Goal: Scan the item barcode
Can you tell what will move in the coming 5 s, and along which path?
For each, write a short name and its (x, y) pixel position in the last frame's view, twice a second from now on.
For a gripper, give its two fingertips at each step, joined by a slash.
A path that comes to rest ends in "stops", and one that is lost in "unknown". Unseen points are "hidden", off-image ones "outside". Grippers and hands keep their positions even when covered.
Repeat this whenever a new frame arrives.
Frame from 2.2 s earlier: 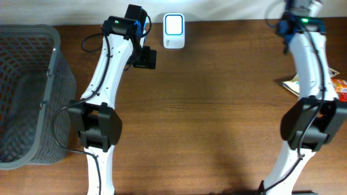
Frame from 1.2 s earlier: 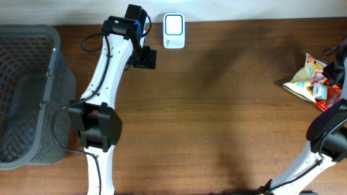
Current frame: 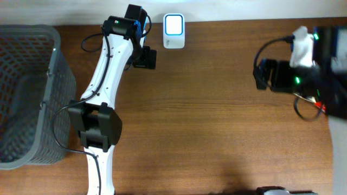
robot's left gripper: (124, 65)/(150, 66) (124, 65)/(150, 67) (124, 65)/(150, 67) (124, 65)/(150, 67) (124, 65)/(150, 67) (124, 65)/(150, 67) (124, 65)/(150, 67) (124, 65)/(150, 67) (126, 68)/(153, 68) (118, 90)/(146, 96) (105, 122)/(134, 129)
robot's right gripper: (251, 75)/(284, 77) (251, 124)/(284, 123) (251, 127)/(283, 127) (239, 120)/(268, 113) (236, 120)/(265, 110) (243, 119)/(272, 116) stops

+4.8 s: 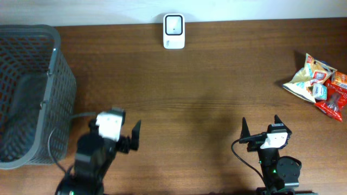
robot's left gripper: (109, 113)/(138, 120) (97, 123)/(127, 126) (90, 121)/(120, 121) (87, 124)/(117, 123) stops

